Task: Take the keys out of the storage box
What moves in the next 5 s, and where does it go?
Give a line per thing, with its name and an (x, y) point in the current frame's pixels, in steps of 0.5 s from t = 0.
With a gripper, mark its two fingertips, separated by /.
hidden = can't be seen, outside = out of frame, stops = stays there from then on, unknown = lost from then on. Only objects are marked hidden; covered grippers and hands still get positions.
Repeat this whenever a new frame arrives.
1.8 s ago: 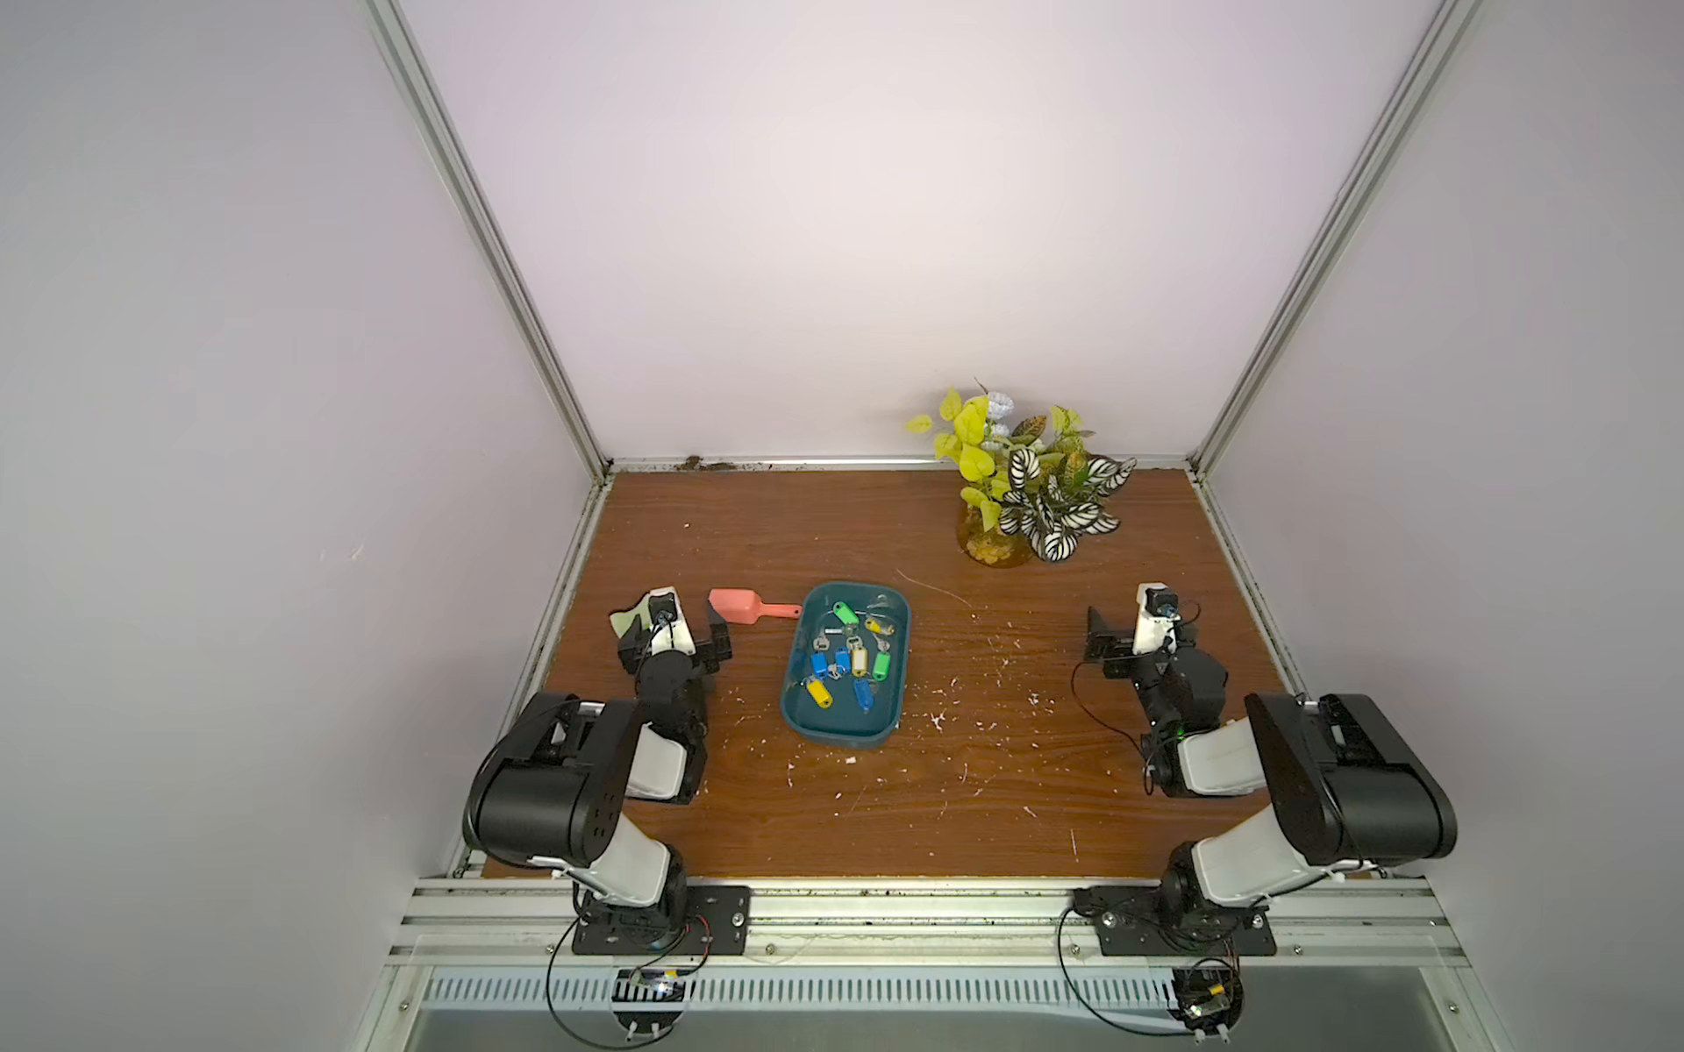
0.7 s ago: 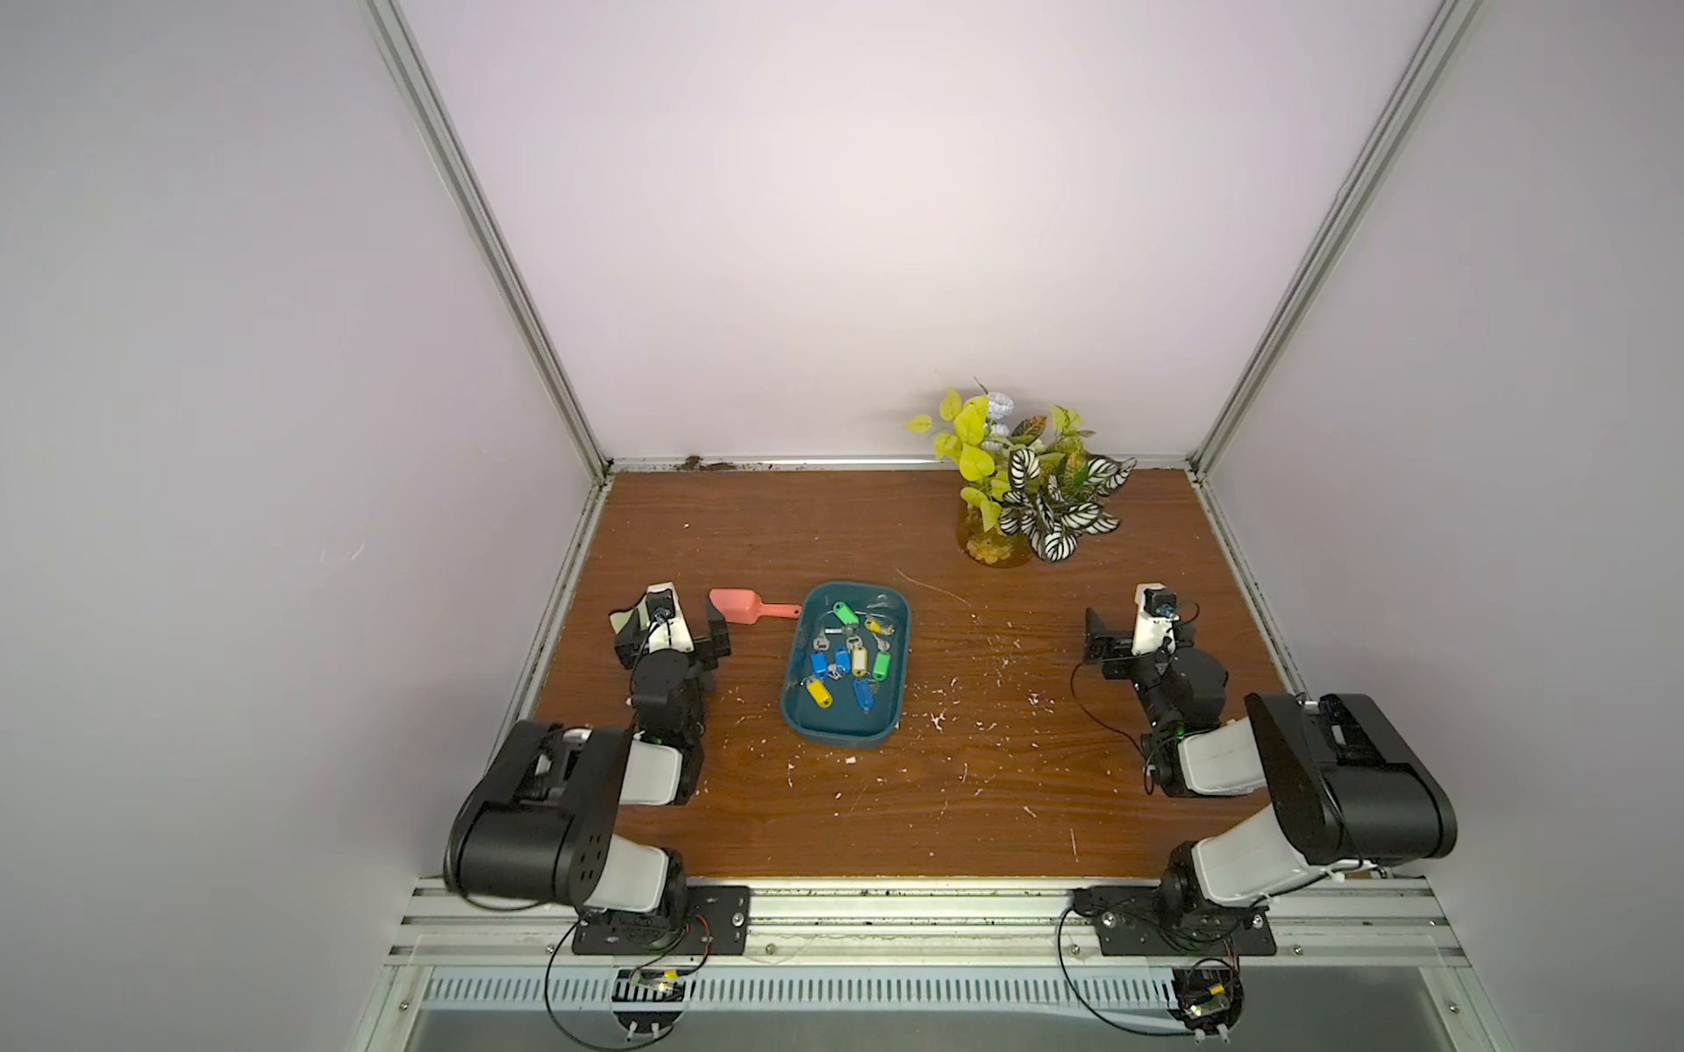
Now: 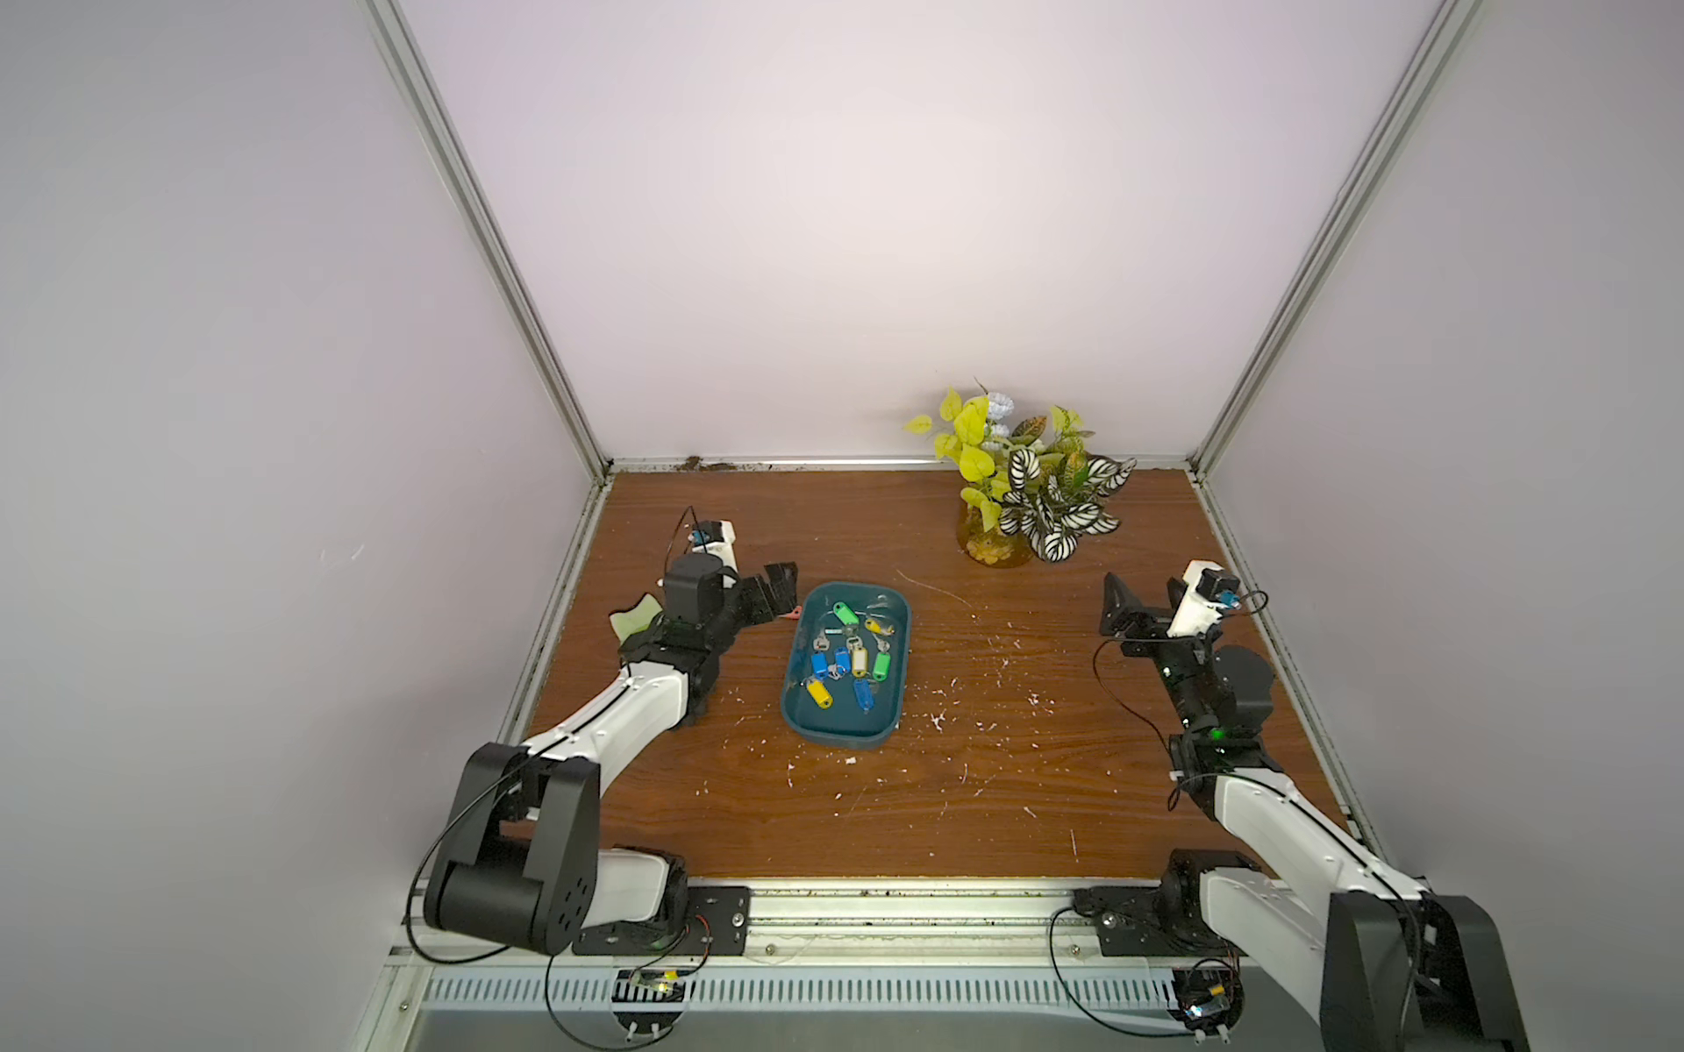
robot's left gripper: (748, 583)/(798, 570) (786, 640)/(835, 626) (801, 674)/(848, 657) (804, 679)/(851, 664) (785, 618)/(842, 614) (857, 621)/(887, 626) (884, 636)/(901, 638) (890, 641)/(900, 643) (894, 638)/(894, 638) (899, 571)/(899, 571) (965, 576)/(965, 576)
robot's right gripper: (1109, 576)/(1167, 580) (1084, 598)/(1135, 600) (1082, 601)/(1131, 605) (1083, 601)/(1131, 605) (1083, 600)/(1131, 605) (1089, 598)/(1141, 604) (1095, 599)/(1149, 608) stops

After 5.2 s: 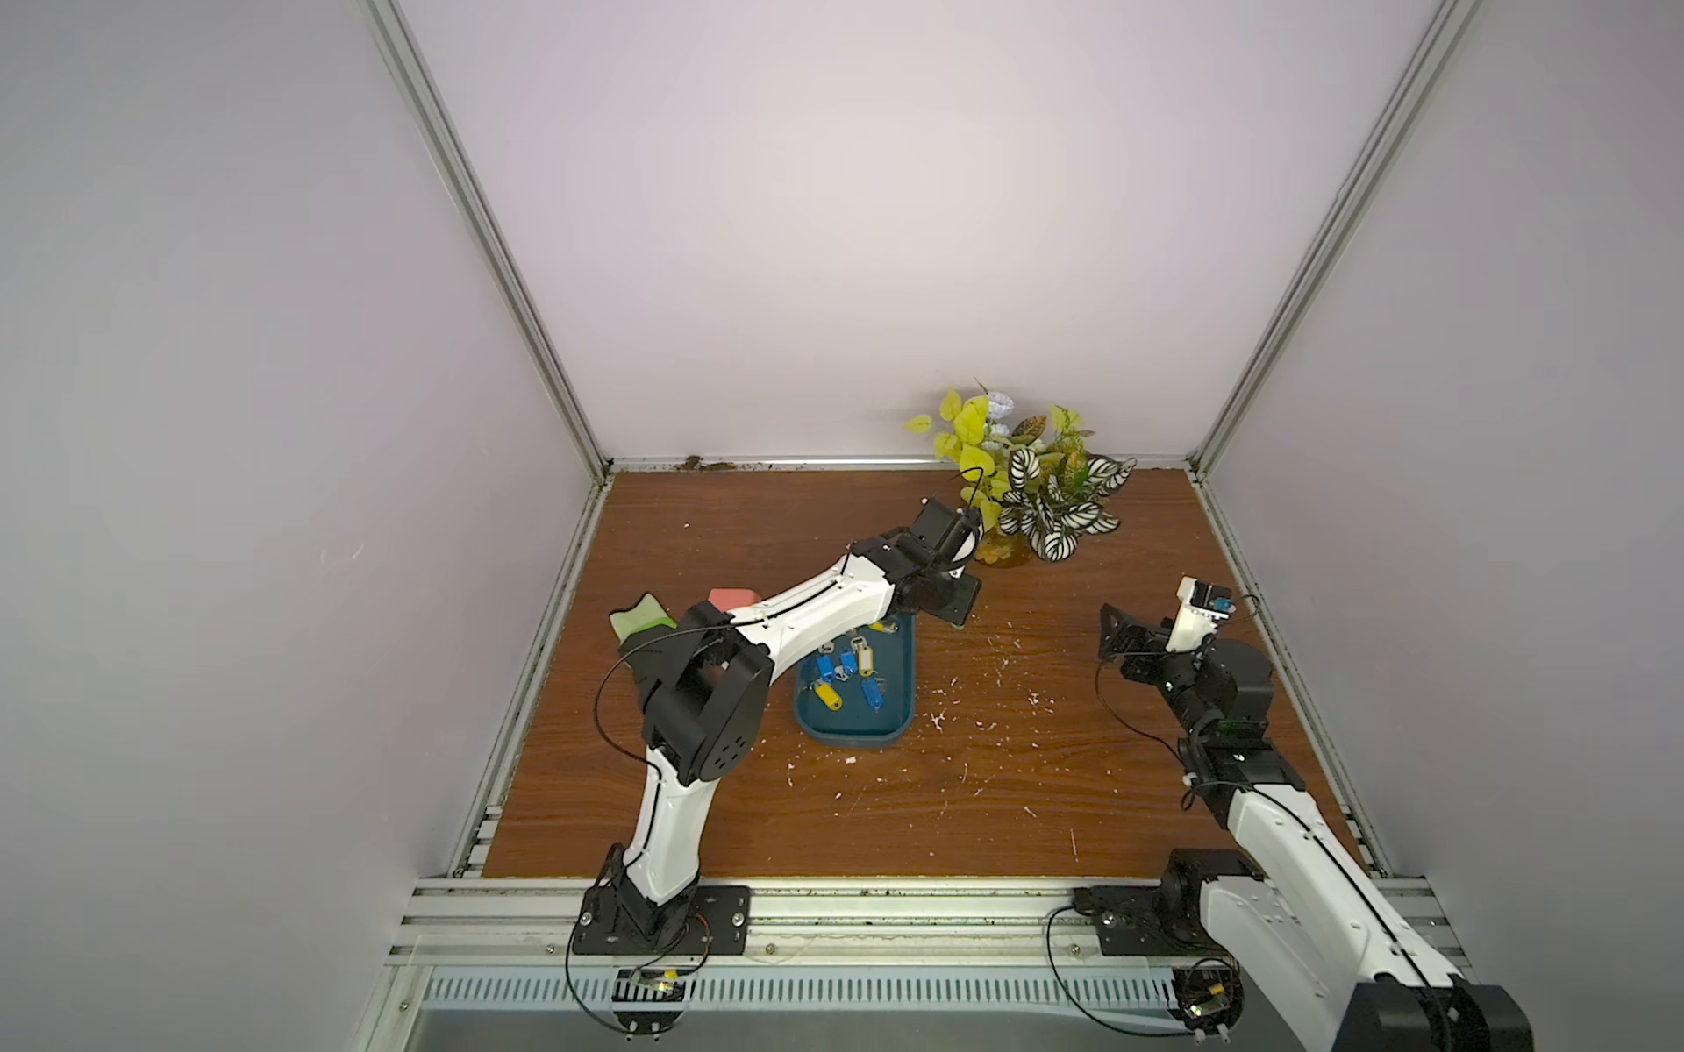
key with pale yellow tag: (884, 623) (884, 623) (884, 623) (884, 623) (884, 623) hidden hidden hidden hidden hidden (939, 631)
robot's left gripper: (963, 599)/(963, 599) (966, 611)/(966, 611) (959, 604)/(973, 609) (911, 570)/(947, 582) (862, 597)/(896, 600) (882, 621)/(900, 622) (893, 627)/(904, 628) (898, 631)/(900, 631) (894, 620)/(894, 620) (909, 603)/(909, 603) (936, 621)/(936, 621)

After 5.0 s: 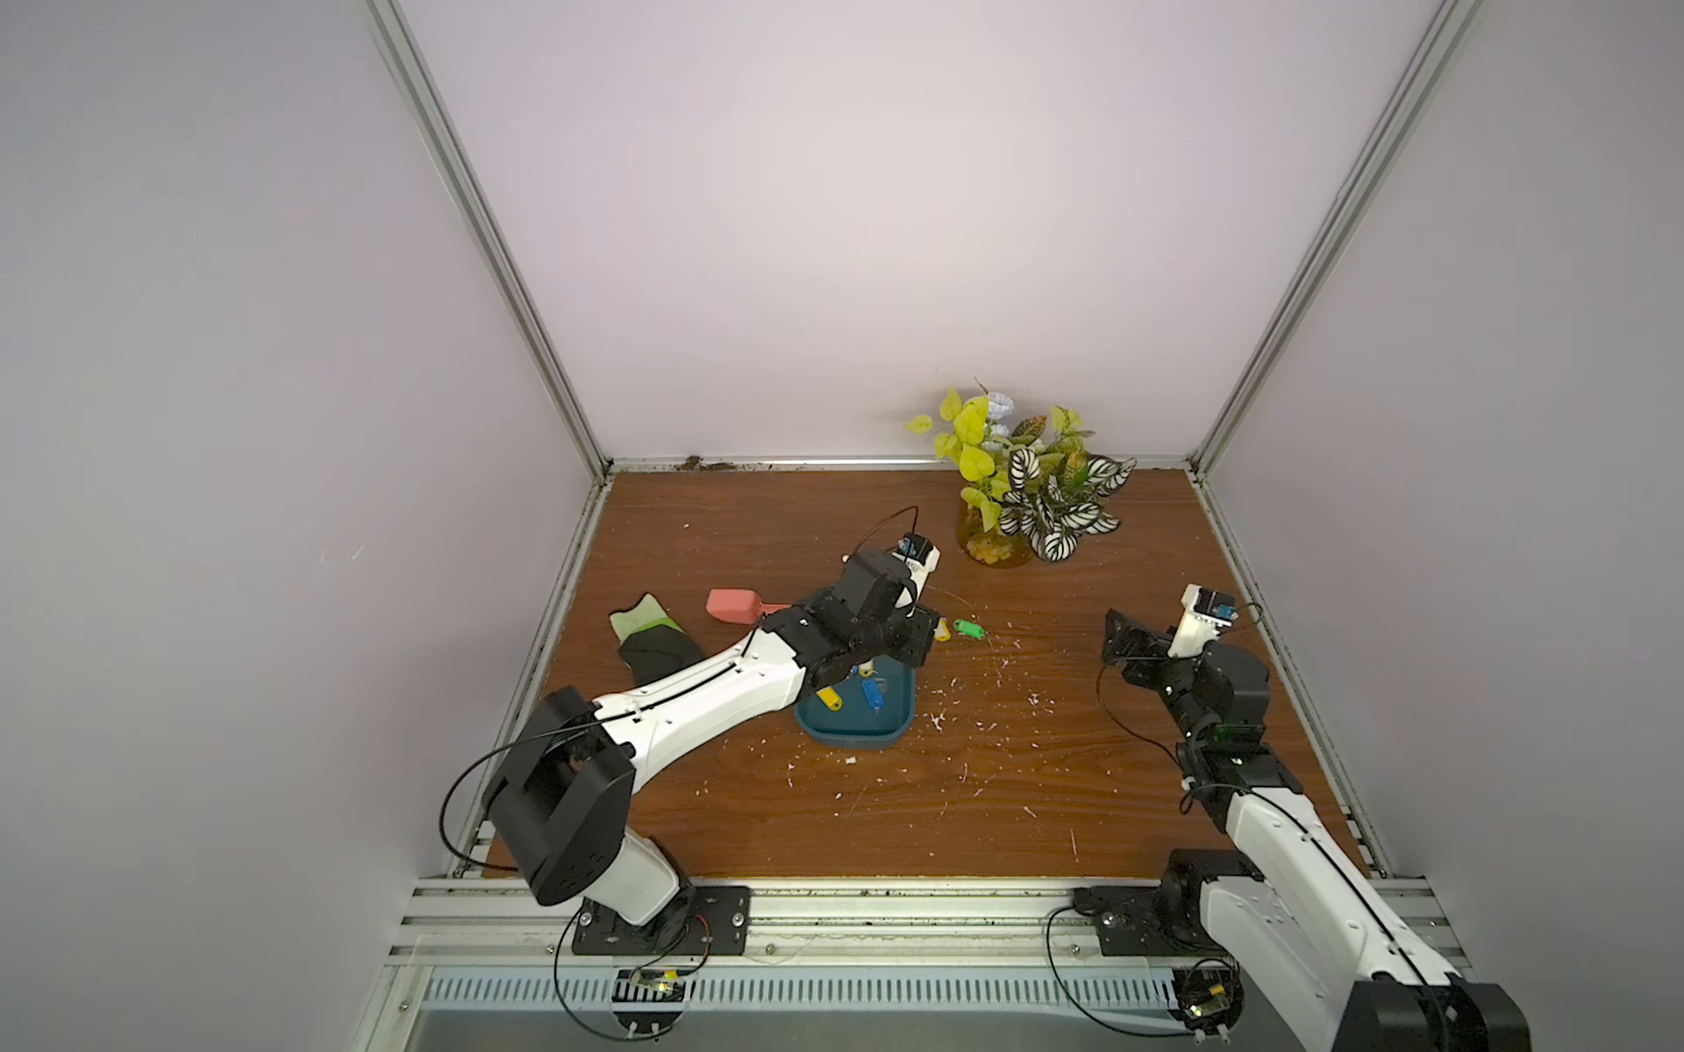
key with pale yellow tag: (939, 631) hidden hidden hidden hidden (974, 665) stops
robot's left gripper: (936, 621)/(936, 621) (950, 658)/(950, 658) (972, 667)/(972, 667) (975, 675)/(977, 676) (976, 670)/(990, 677) (937, 590)/(988, 613) (831, 553)/(896, 566) (732, 581)/(796, 570) (735, 630)/(792, 609) (738, 652)/(793, 629) (742, 659)/(796, 635)
robot's right gripper: (1111, 611)/(1168, 627) (1111, 611)/(1168, 627) (1111, 611)/(1168, 627) (1111, 611)/(1168, 628) (1109, 612)/(1166, 629) (1103, 604)/(1160, 618) (1069, 602)/(1122, 606) (990, 601)/(1039, 587) (904, 598)/(940, 576) (850, 644)/(876, 618) (834, 674)/(855, 651)

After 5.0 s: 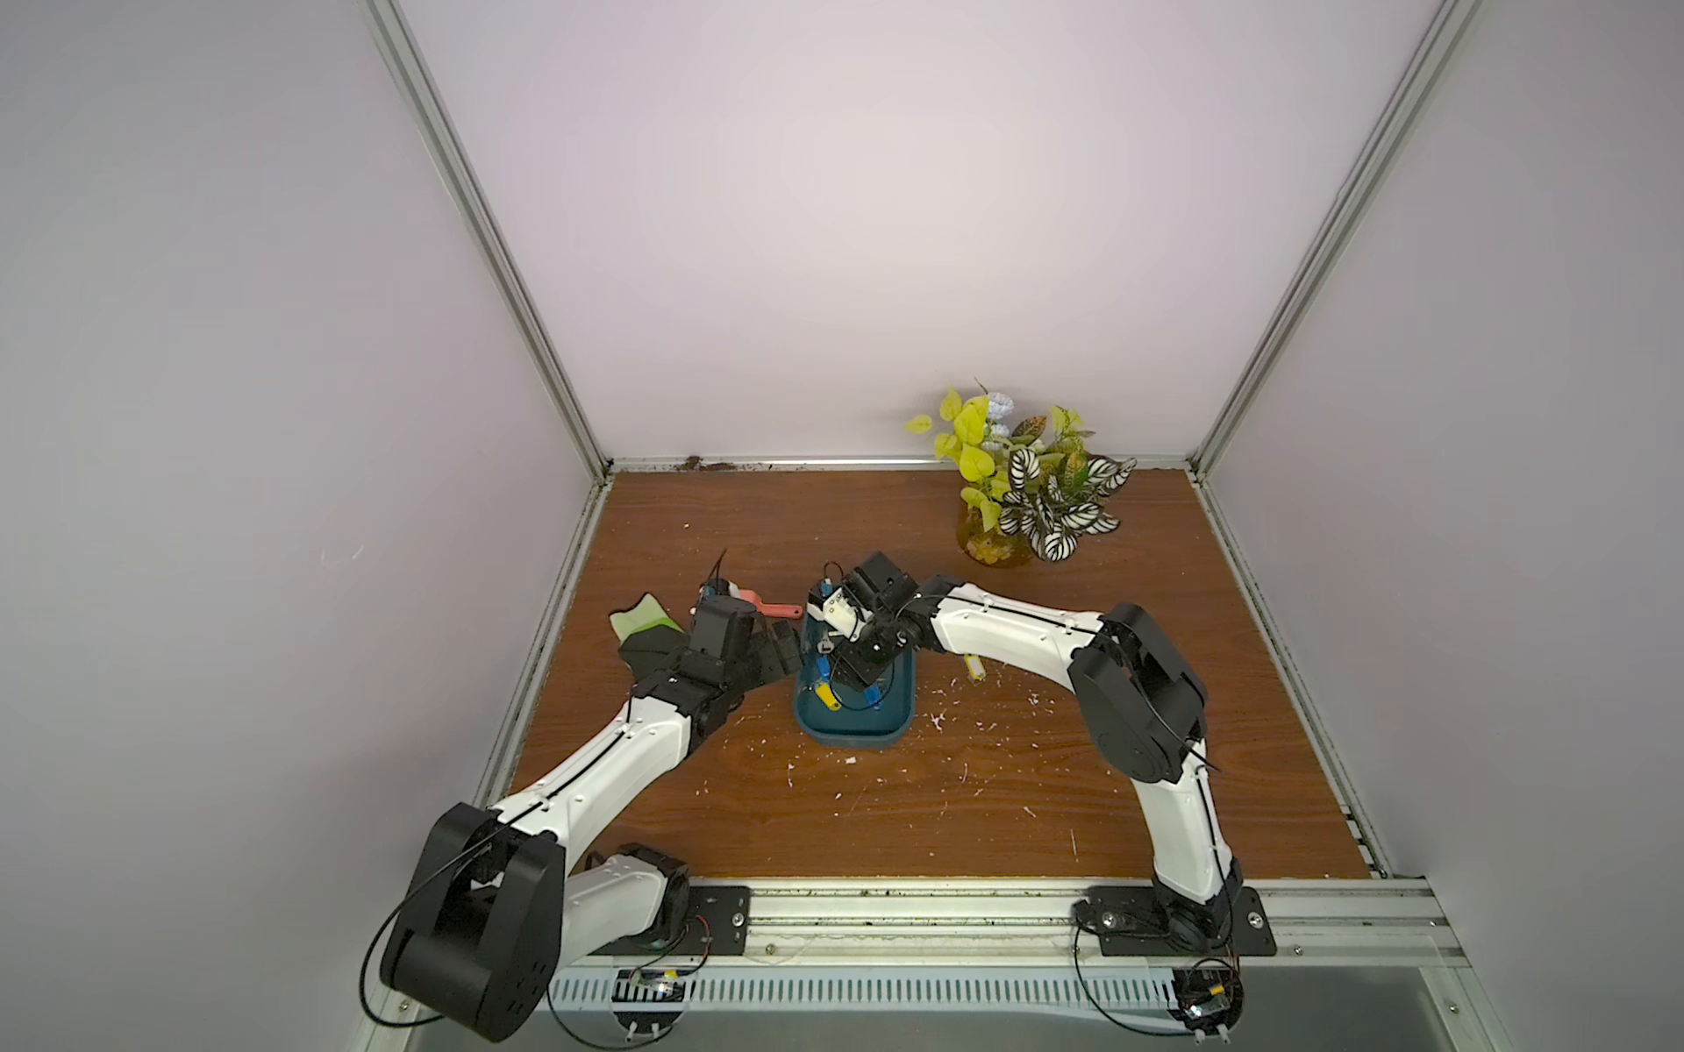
key with blue tag: hidden hidden hidden hidden hidden (842, 665) hidden (1002, 752) (989, 742) (976, 723) (976, 723)
robot's right gripper: (834, 674)/(855, 651) (831, 675)/(850, 655) (835, 678)/(849, 664) (839, 676)/(846, 668) (841, 670)/(841, 670) (846, 638)/(846, 638) (944, 636)/(944, 635) (1002, 728)/(1002, 728) (985, 718)/(985, 718) (963, 701)/(974, 696) (923, 619)/(944, 605)

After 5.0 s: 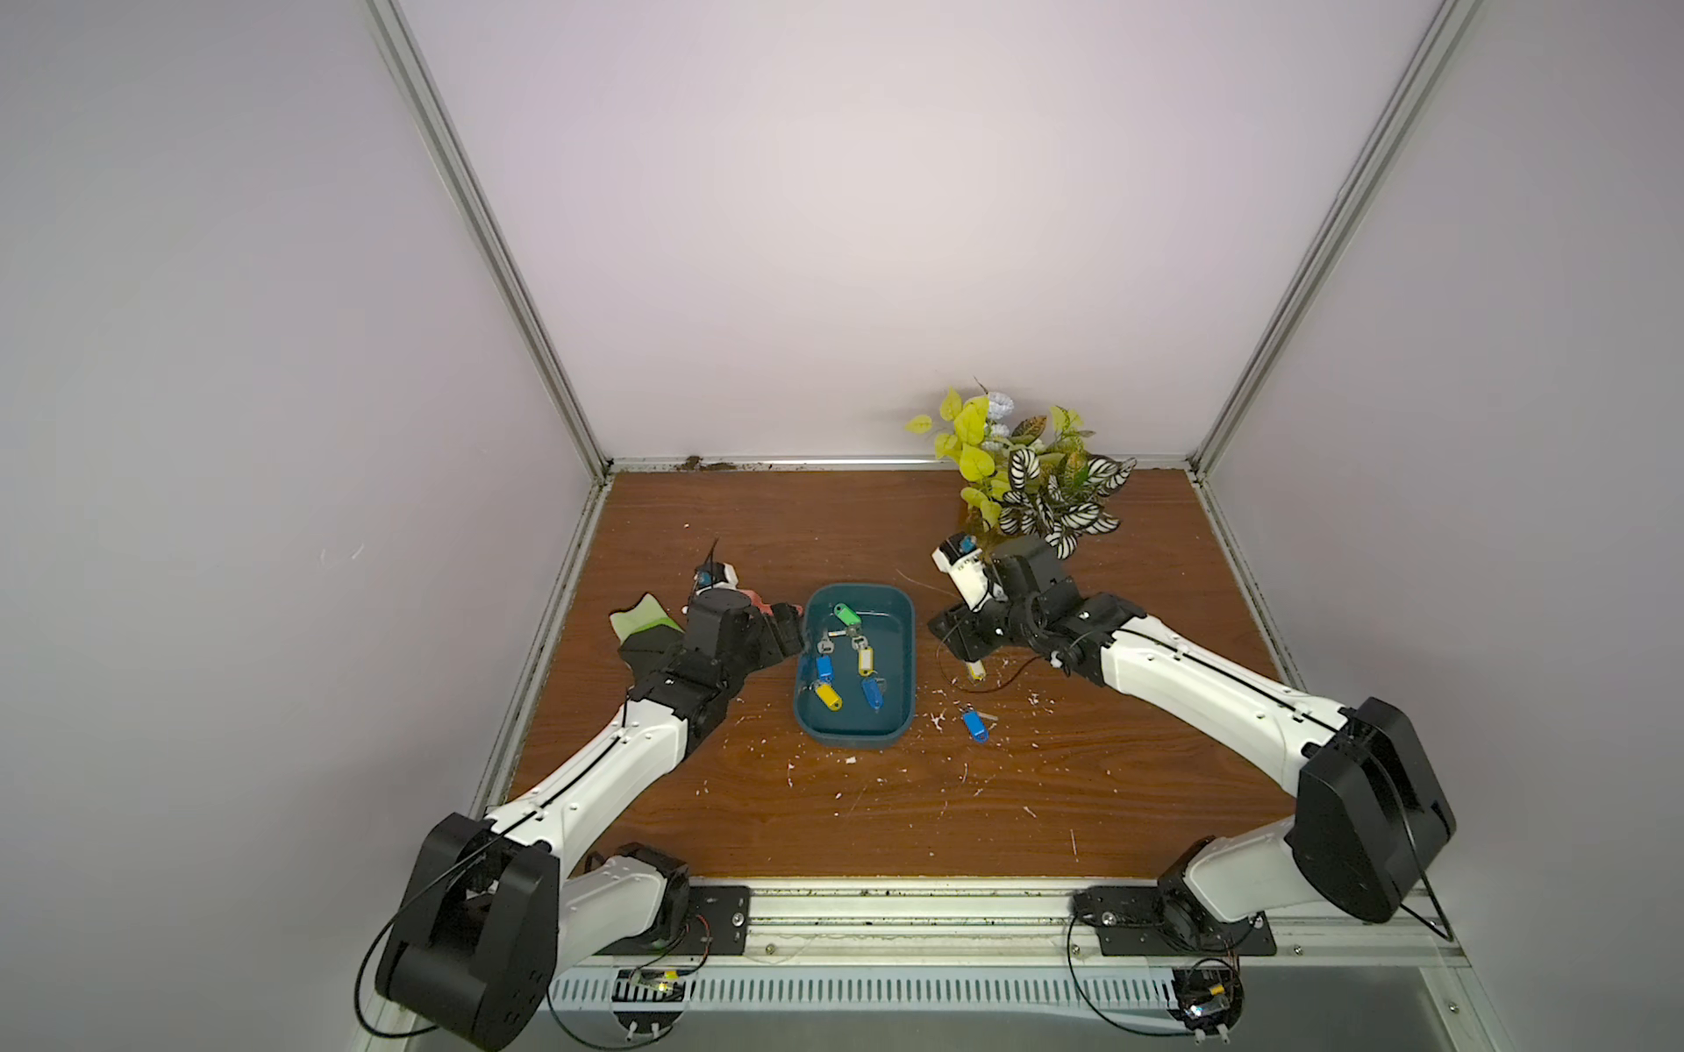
key with blue tag: (874, 694) (874, 694) (874, 694) (874, 694) (874, 692) hidden hidden (976, 755) (990, 793) (972, 784) (971, 779)
robot's right gripper: (928, 624)/(950, 611) (868, 646)/(886, 625) (862, 671)/(877, 648) (861, 679)/(873, 658) (866, 682)/(872, 671) (863, 671)/(863, 671) (886, 648)/(886, 647) (970, 727)/(970, 727) (989, 779)/(989, 779) (969, 767)/(969, 767) (965, 761)/(984, 748)

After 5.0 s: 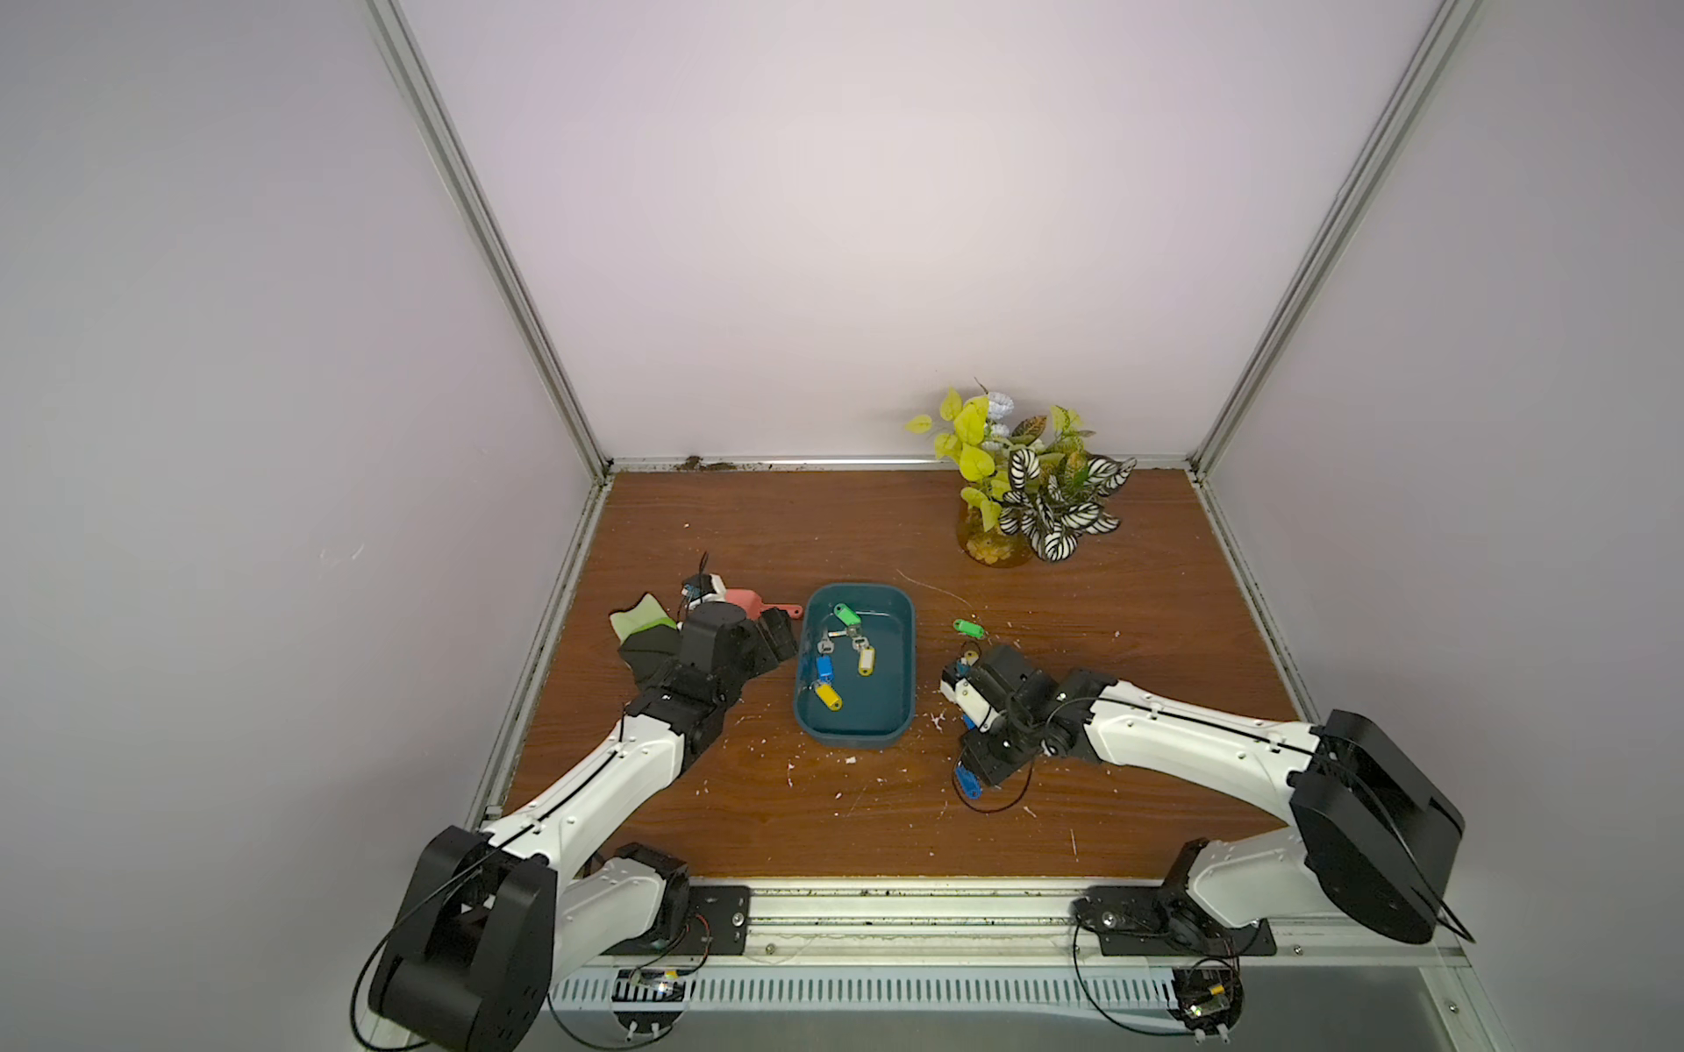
robot's left gripper: (733, 641)/(786, 615) (744, 612)/(795, 597) (807, 593)/(844, 595) (822, 624)/(844, 627) (819, 636)/(834, 638) (821, 643)/(831, 645) (825, 642)/(825, 642) (848, 602)/(848, 602) (960, 578)/(960, 578) (1010, 609)/(1010, 609) (1031, 612)/(1031, 612)
robot's right gripper: (965, 759)/(985, 744) (973, 637)/(1020, 613) (1002, 602)/(1059, 583) (1016, 597)/(1077, 582) (1021, 599)/(1082, 585) (1020, 604)/(1081, 590) (1022, 602)/(1084, 589) (1046, 592)/(1112, 585) (1080, 597)/(1150, 601) (1109, 597)/(1181, 607) (1107, 599)/(1178, 610)

